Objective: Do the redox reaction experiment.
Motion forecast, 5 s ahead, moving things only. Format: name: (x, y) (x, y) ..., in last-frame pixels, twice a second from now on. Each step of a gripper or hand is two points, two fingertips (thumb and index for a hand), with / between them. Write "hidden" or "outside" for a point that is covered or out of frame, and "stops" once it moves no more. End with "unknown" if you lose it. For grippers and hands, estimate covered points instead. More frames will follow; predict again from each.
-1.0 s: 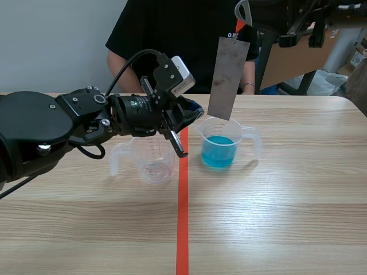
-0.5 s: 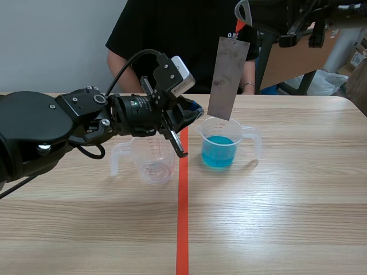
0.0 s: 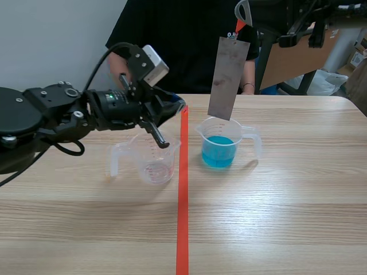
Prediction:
metal plate with red clip: (229, 74) (229, 75) (227, 73) (226, 71) (188, 77) (148, 86) (141, 91) (143, 95) (145, 104) (145, 102) (150, 108)
robot's left gripper: (179, 101)/(179, 101) (80, 128)/(80, 128) outside outside outside outside outside outside outside outside outside
robot's right gripper: (240, 5)/(241, 4) (240, 6)/(241, 5) (240, 6)/(241, 5) (238, 3)/(239, 3) outside (139, 16)/(140, 15) (135, 21)/(136, 20) (142, 26)/(143, 25) (137, 53)/(138, 52) (135, 47)/(136, 46) (137, 49)/(138, 48)

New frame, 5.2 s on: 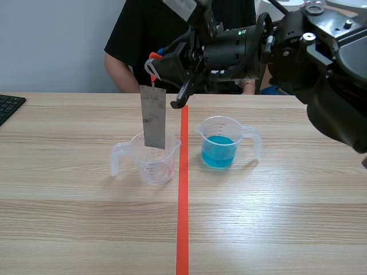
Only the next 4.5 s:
metal plate with red clip: (154, 113) (153, 126) (153, 139) (151, 147) (150, 155) (149, 161) stops
hand on the left: outside outside outside outside outside outside outside outside (165, 71)/(175, 66) (59, 99)/(39, 104)
robot's left gripper: outside outside outside outside outside outside outside/(24, 116) outside/(38, 107) outside/(30, 105) outside/(30, 105)
robot's right gripper: (147, 62)/(148, 61) (146, 84)/(147, 83) (141, 96)/(143, 92) (114, 104)/(143, 69) (79, 64)/(119, 31) (176, 115)/(209, 87) (239, 135)/(273, 93) (234, 152)/(270, 95) (233, 151)/(273, 100) (234, 154)/(273, 103)

